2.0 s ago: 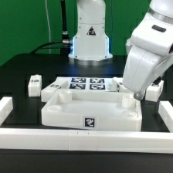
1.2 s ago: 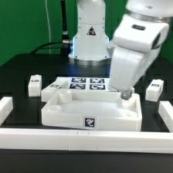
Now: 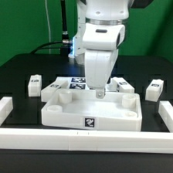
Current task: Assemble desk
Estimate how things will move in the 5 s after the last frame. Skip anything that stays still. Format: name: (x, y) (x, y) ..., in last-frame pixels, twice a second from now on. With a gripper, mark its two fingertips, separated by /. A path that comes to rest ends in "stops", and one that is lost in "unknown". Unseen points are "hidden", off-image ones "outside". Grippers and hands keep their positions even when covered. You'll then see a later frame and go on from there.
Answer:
white square tabletop: (93, 109) (93, 109) (93, 109) (91, 112) (90, 112) (99, 116) (108, 118) (118, 120) (120, 121) stops
gripper: (100, 96)/(105, 84) (99, 100)/(103, 88) (98, 108)/(102, 96) (99, 103)/(100, 100) (100, 102)/(100, 101) (101, 104)/(101, 103) (103, 105)/(103, 103) (118, 108)/(118, 107) (118, 108)/(118, 107) (118, 114)/(117, 102) (121, 106)/(123, 94)

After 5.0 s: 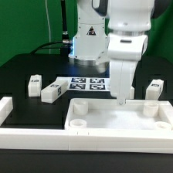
gripper: (121, 106)/(123, 94) (131, 94)/(134, 84) (129, 90)/(140, 82) (131, 87)/(151, 83) (132, 83)/(159, 82) (135, 82)/(162, 84) (138, 82)/(164, 85) (137, 84)/(163, 87) (134, 85)/(161, 87) (137, 86)/(163, 89) (138, 88)/(164, 91)

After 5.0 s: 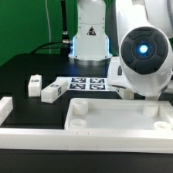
white table leg with tags: (155, 90) (155, 90) (155, 90) (154, 88) (151, 83) (153, 72) (158, 63) (161, 67) (166, 72) (167, 75) (163, 76)
gripper: (138, 88)/(164, 91) (144, 90)/(169, 93) (152, 92)/(163, 93) (149, 91)/(161, 92) (145, 81)/(157, 81) (146, 80)/(159, 80) (150, 59)/(164, 58) (154, 62)/(169, 61) (159, 54)/outside (157, 51)/(171, 49) (154, 51)/(170, 50)

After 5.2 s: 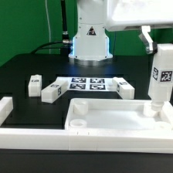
white table leg with tags: (162, 76) (166, 79) (168, 85) (170, 89) (169, 91) (169, 94) (169, 96) (168, 98) stops
gripper: (155, 52)/(171, 51) (160, 54)/outside (166, 63)/outside (168, 65)/outside (170, 69)/outside (166, 70)/outside (165, 75)/outside (166, 75)/outside (156, 75)/outside (161, 57)/outside (157, 67)/outside

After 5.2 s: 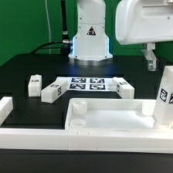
gripper: (159, 70)/outside (159, 75)/outside (156, 78)/outside (166, 77)/outside (165, 76)/outside (161, 76)/outside (162, 74)/outside (165, 74)/outside (157, 74)/outside (153, 77)/outside (155, 79)/outside

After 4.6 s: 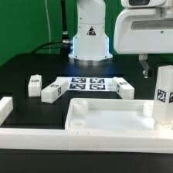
gripper: (153, 77)/outside (156, 79)/outside (163, 79)/outside (163, 79)/outside (158, 79)/outside (160, 78)/outside (161, 78)/outside (151, 78)/outside (151, 80)/outside (153, 81)/outside (162, 81)/outside

